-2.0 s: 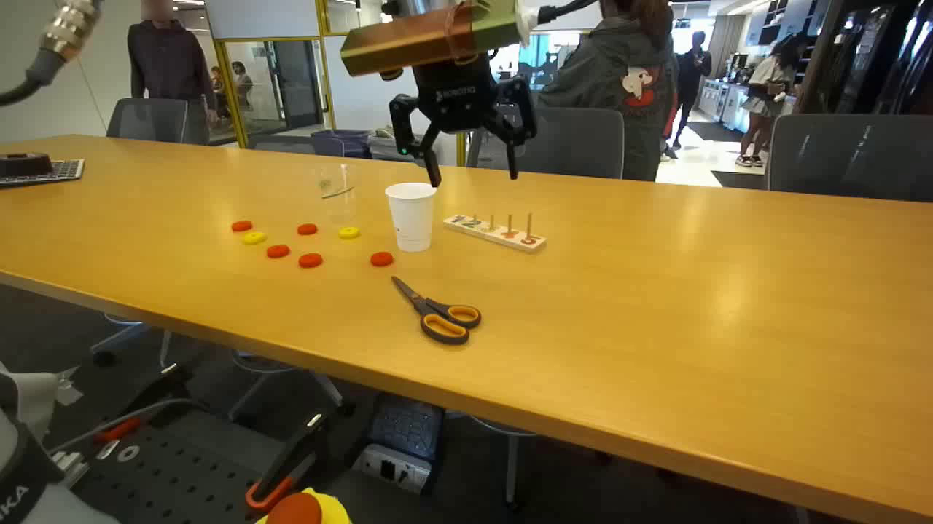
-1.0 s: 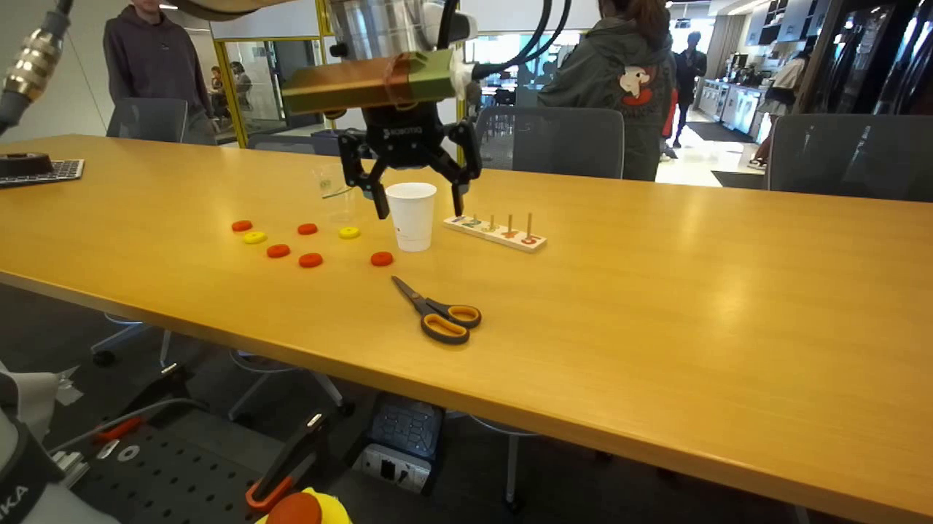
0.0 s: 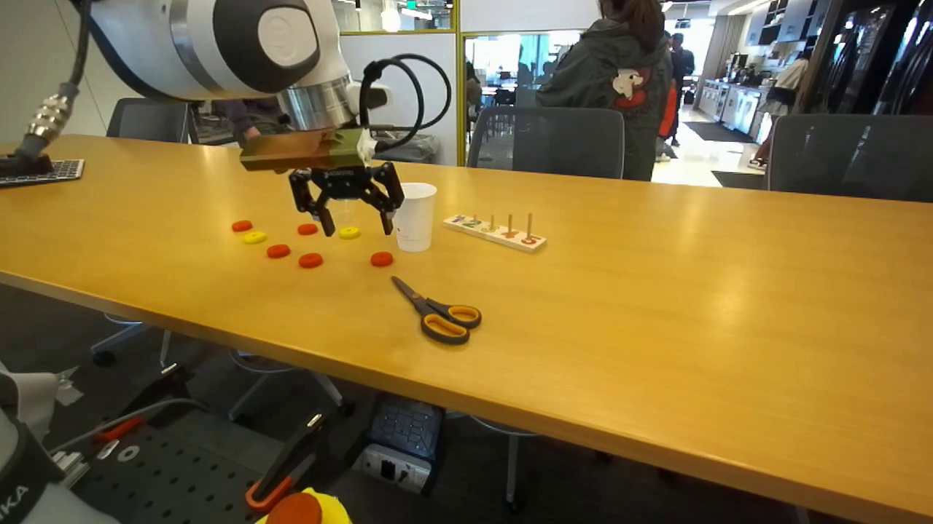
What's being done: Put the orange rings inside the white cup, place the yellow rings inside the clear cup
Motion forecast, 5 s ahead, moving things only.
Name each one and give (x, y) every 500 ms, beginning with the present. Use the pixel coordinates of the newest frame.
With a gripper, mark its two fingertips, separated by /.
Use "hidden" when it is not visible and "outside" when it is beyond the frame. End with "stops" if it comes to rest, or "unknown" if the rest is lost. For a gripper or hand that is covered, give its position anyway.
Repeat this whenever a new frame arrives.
orange ring: (382, 259) (382, 259) (382, 259) (382, 259) (382, 259) (383, 259) (389, 262) (401, 250) (400, 207) (390, 185) hidden
gripper: (386, 232)/(333, 234) (383, 257)/(332, 258) (388, 263)/(339, 264) (401, 260)/(354, 261) (409, 258)/(363, 259) (400, 263)/(365, 261) (402, 262)/(381, 261) (417, 256)/(396, 256) (413, 200)/(392, 200) (399, 177)/(379, 176) (406, 183)/(387, 182)

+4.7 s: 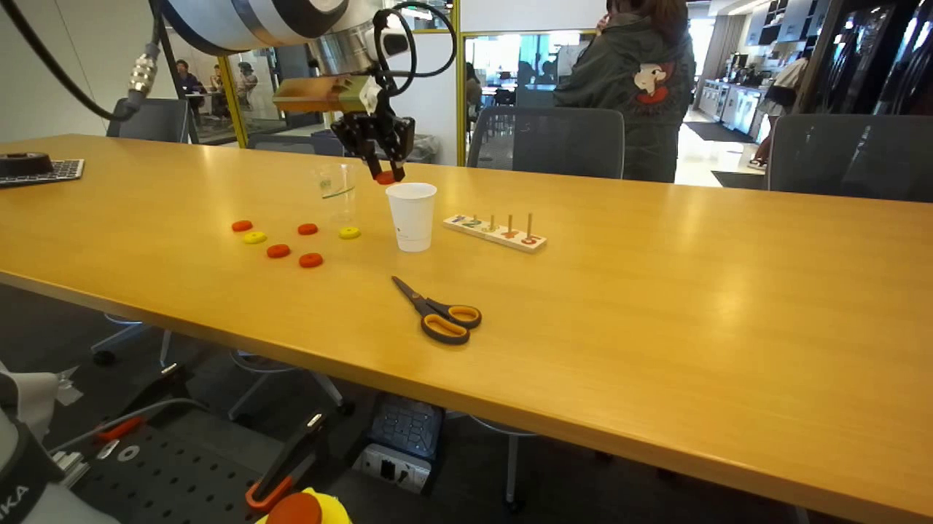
gripper: (399, 179)/(379, 178) (411, 183)/(392, 182) (428, 187)/(396, 187) (387, 191)/(336, 193) (323, 214)/(263, 219) (304, 237)/(245, 249) (306, 252)/(250, 266) (317, 249)/(264, 263) (331, 250)/(280, 263) (340, 254)/(289, 267) (328, 258)/(299, 265)

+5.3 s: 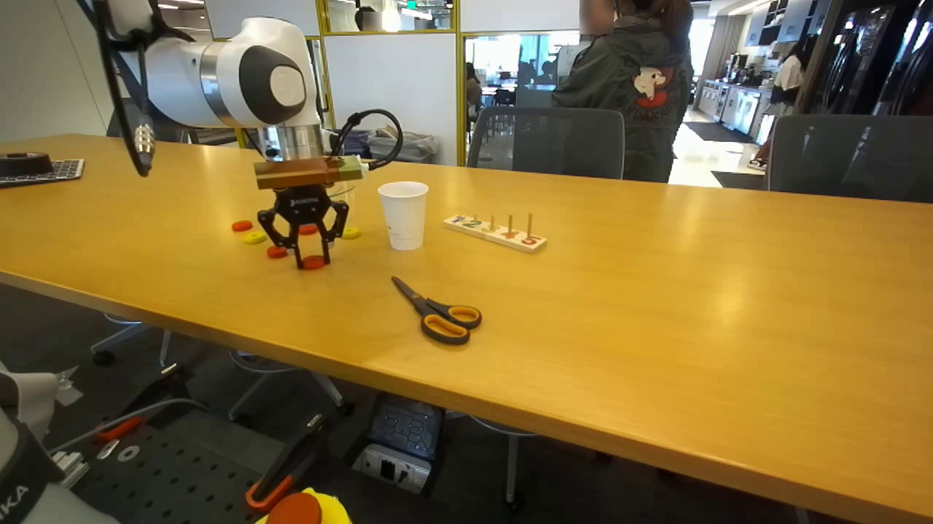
orange ring: (313, 262) (333, 222) (358, 179) (379, 168) hidden hidden hidden hidden hidden hidden hidden
gripper: (325, 261)/(302, 266) (345, 235)/(320, 237) (370, 171)/(346, 174) (393, 166)/(370, 170) (401, 180)/(380, 184) (412, 181)/(383, 186) (399, 159)/(351, 171) (345, 171)/(297, 184) (348, 205)/(303, 218) (356, 214)/(315, 227) (365, 218)/(327, 230)

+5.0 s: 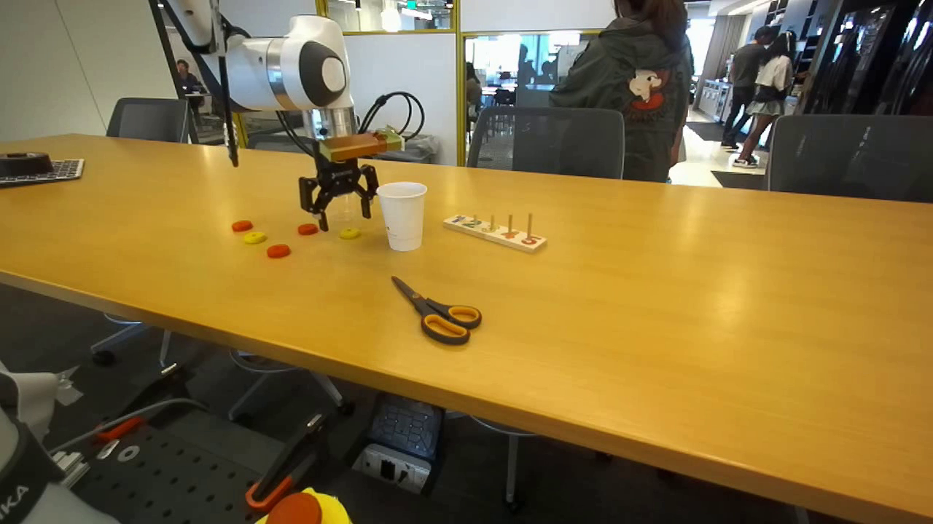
yellow ring: (348, 233) (348, 233) (348, 233) (360, 230) (356, 213) (341, 176) (329, 155) (318, 154) (326, 169) (341, 210) (340, 216)
gripper: (365, 218)/(327, 230) (373, 222)/(336, 234) (376, 225)/(339, 237) (370, 229)/(353, 234) (370, 217)/(354, 223) (355, 174)/(338, 181) (337, 152)/(321, 160) (328, 151)/(311, 159) (334, 164)/(318, 171) (342, 159)/(310, 173) (337, 152)/(294, 166)

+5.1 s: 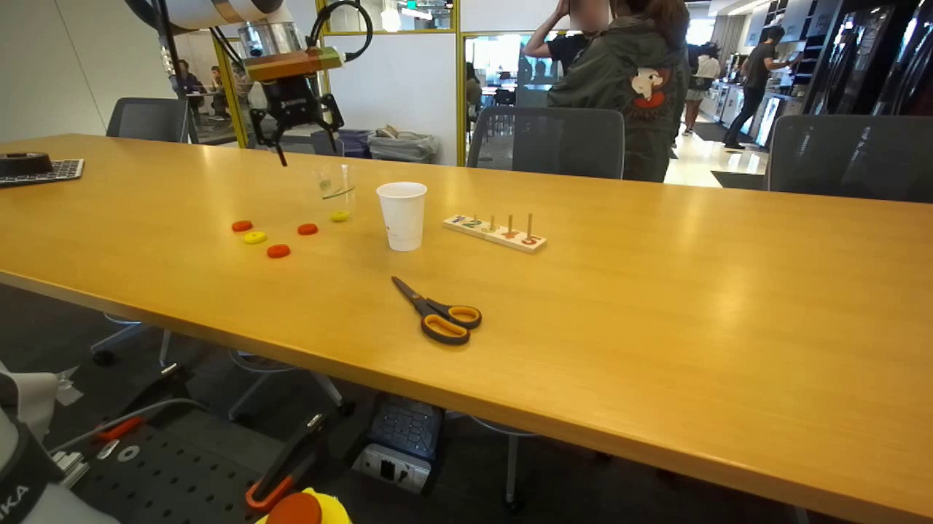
orange ring: (278, 250) (278, 250) (278, 250) (278, 250) (278, 250) (278, 250) (278, 250) (279, 251) (306, 229) (345, 195) (383, 160)
gripper: (334, 153)/(289, 165) (293, 166)/(241, 174) (285, 197)/(241, 200) (300, 225)/(258, 224) (305, 240)/(264, 237) (302, 248)/(261, 244) (302, 252)/(262, 248) (292, 253)/(273, 251) (307, 239)/(289, 237) (346, 174)/(328, 174) (398, 160)/(380, 162)

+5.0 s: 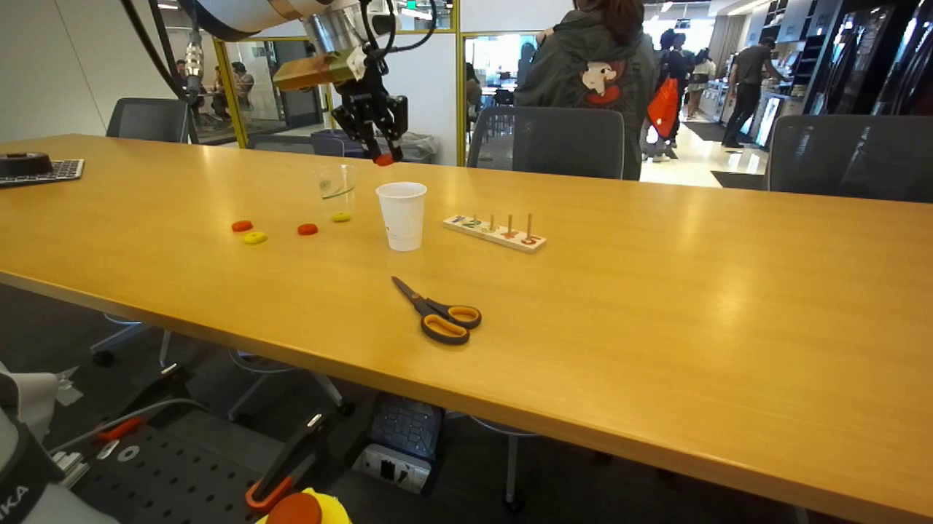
orange ring: (383, 160) (394, 176) hidden hidden hidden hidden hidden hidden hidden hidden hidden
gripper: (398, 160)/(380, 162) (410, 177)/(392, 178) (415, 181)/(388, 183) (377, 168)/(337, 172) (314, 188)/(273, 190) (305, 207)/(265, 207) (317, 219)/(280, 217) (323, 224)/(288, 220) (323, 228)/(289, 222) (324, 230)/(290, 225) (321, 233)/(299, 229)

